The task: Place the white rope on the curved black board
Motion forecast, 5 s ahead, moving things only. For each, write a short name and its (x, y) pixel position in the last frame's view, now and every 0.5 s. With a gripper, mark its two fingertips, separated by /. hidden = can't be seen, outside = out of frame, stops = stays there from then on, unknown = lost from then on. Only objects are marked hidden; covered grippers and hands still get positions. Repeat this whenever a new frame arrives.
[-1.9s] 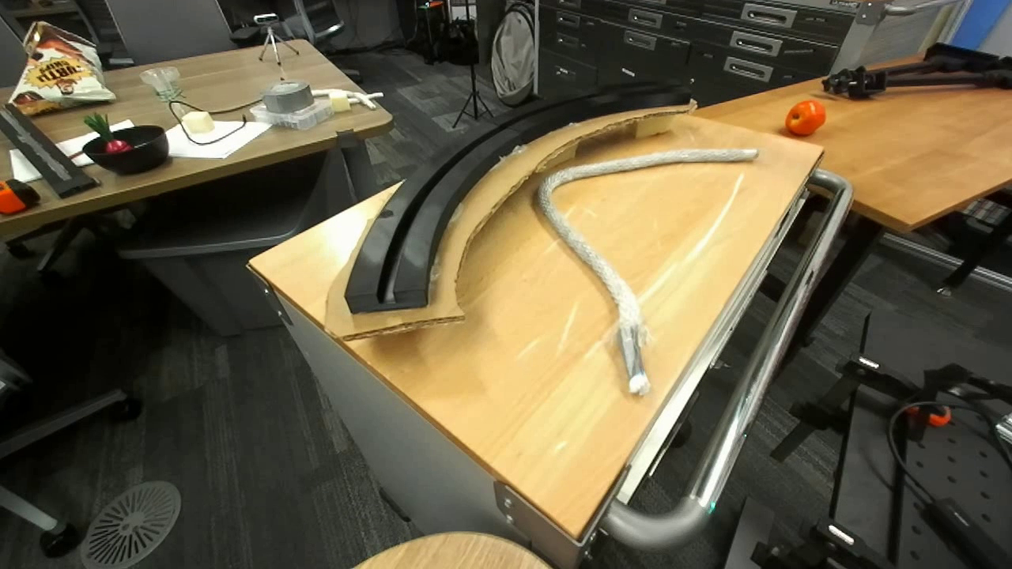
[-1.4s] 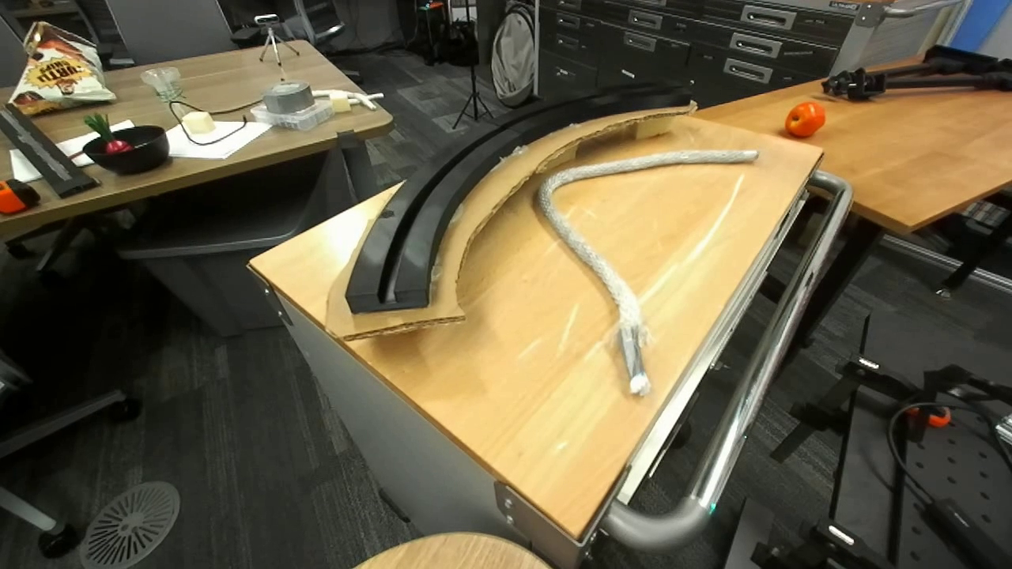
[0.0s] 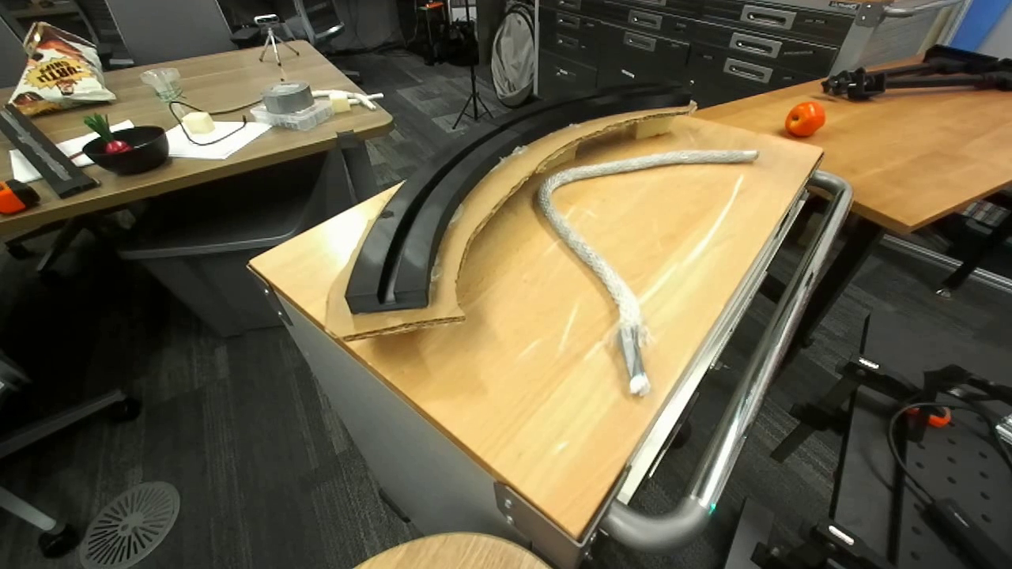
gripper: outside outside outside outside (647, 93)/(758, 98) (643, 174)/(754, 184) (627, 199)/(730, 234) (633, 191)/(736, 230) (609, 204)/(707, 248) (597, 245)/(693, 287) (594, 268)/(687, 309)

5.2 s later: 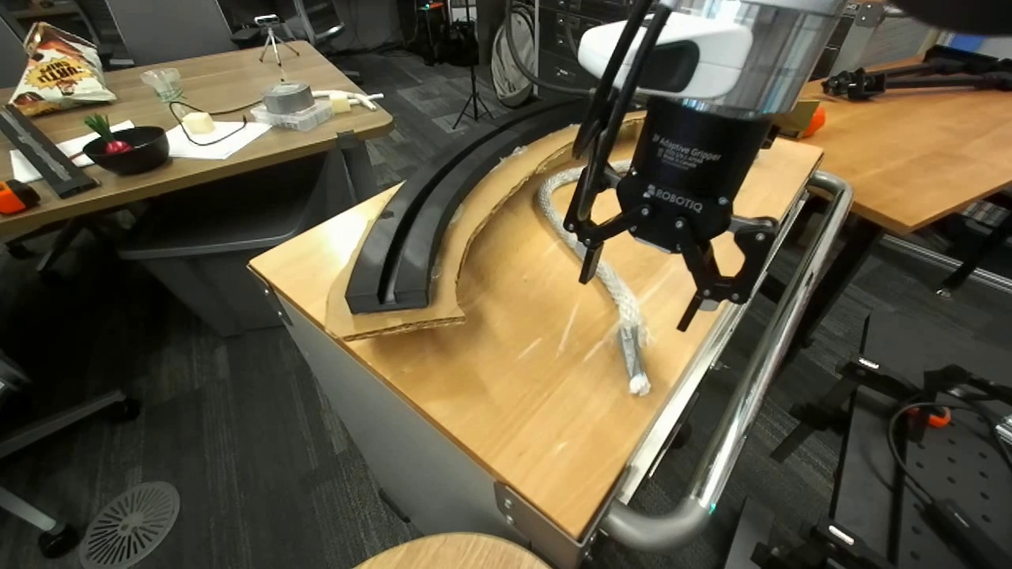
white rope: (588, 245) (588, 244) (587, 242) (581, 228) (577, 192) (570, 155) (549, 164) (538, 175) (530, 182) stops
gripper: (588, 282)/(677, 324) (600, 321)/(660, 350) (617, 331)/(628, 337) (603, 313)/(613, 319) (570, 233)/(581, 239) (499, 97)/(509, 107) (462, 95)/(471, 106) (393, 183)/(399, 192) (381, 193)/(388, 201) (403, 222)/(413, 225) (399, 229)/(410, 230)

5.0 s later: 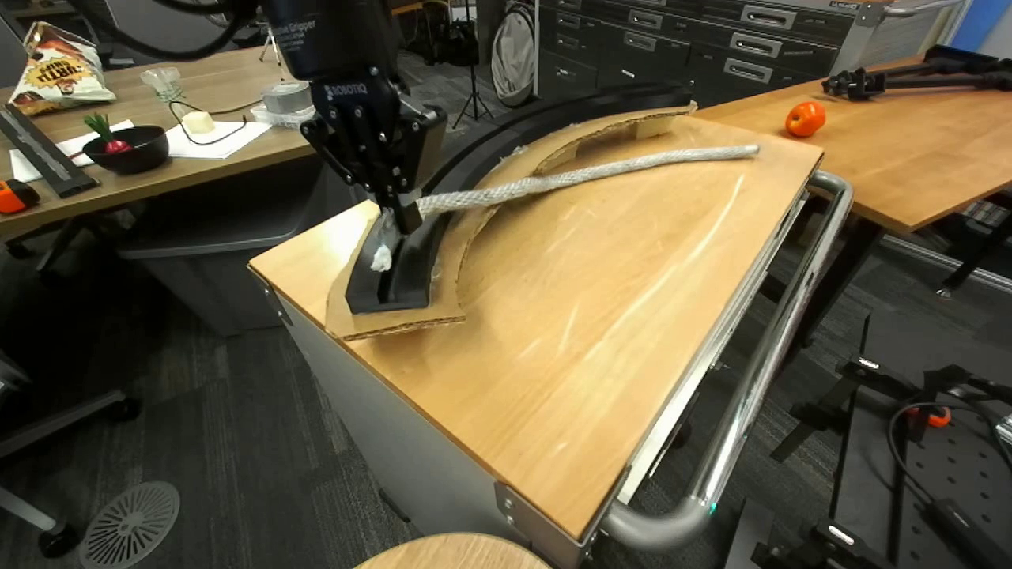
gripper: (399, 229)/(410, 230) (366, 235)/(374, 239) (369, 226)/(378, 230) (381, 232)/(389, 236) (386, 233)/(395, 235) (402, 247)/(413, 248) (369, 225)/(407, 235) (350, 102)/(422, 153) (476, 73)/(524, 140) (483, 82)/(529, 149) (520, 52)/(556, 121)

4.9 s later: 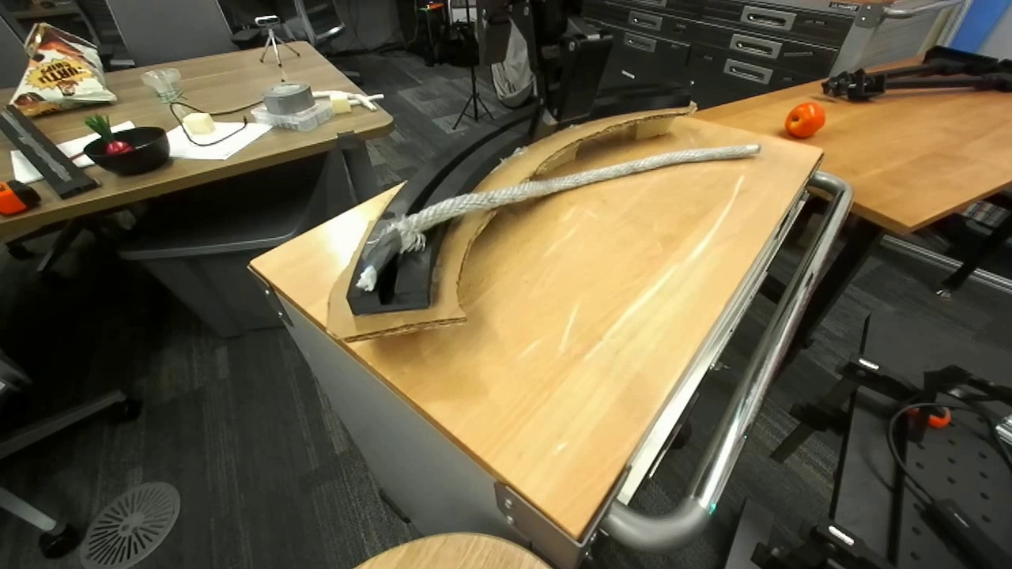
gripper: (494, 63)/(536, 132) (618, 83)/(639, 137) (660, 90)/(677, 136) (637, 104)/(660, 139) (636, 108)/(668, 152) (663, 160)/(684, 183) (681, 173)/(686, 177) (675, 169)/(680, 175) (662, 166)/(666, 171) stops

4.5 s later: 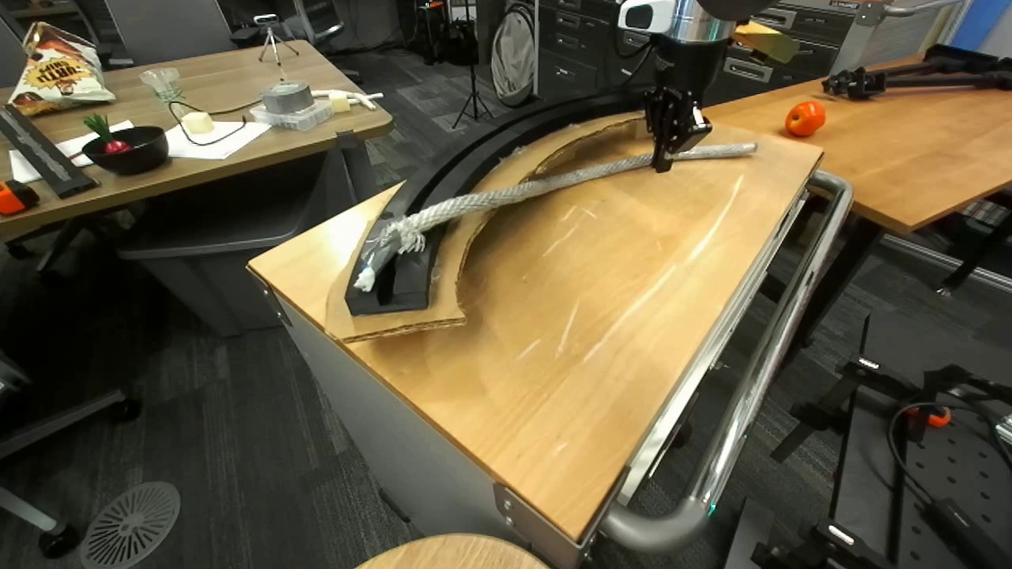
white rope: (517, 196) (517, 196) (517, 196) (517, 196) (517, 196) (517, 196) (534, 200) (552, 199) (578, 172) stops
gripper: (658, 168)/(662, 172) (659, 170)/(662, 173) (652, 174)/(655, 177) (669, 121)/(679, 147) (670, 129)/(681, 174) (659, 150)/(664, 169) (655, 151)/(656, 159) (656, 151)/(657, 156) (666, 100)/(668, 106) (662, 54)/(664, 61) (627, 58)/(629, 65)

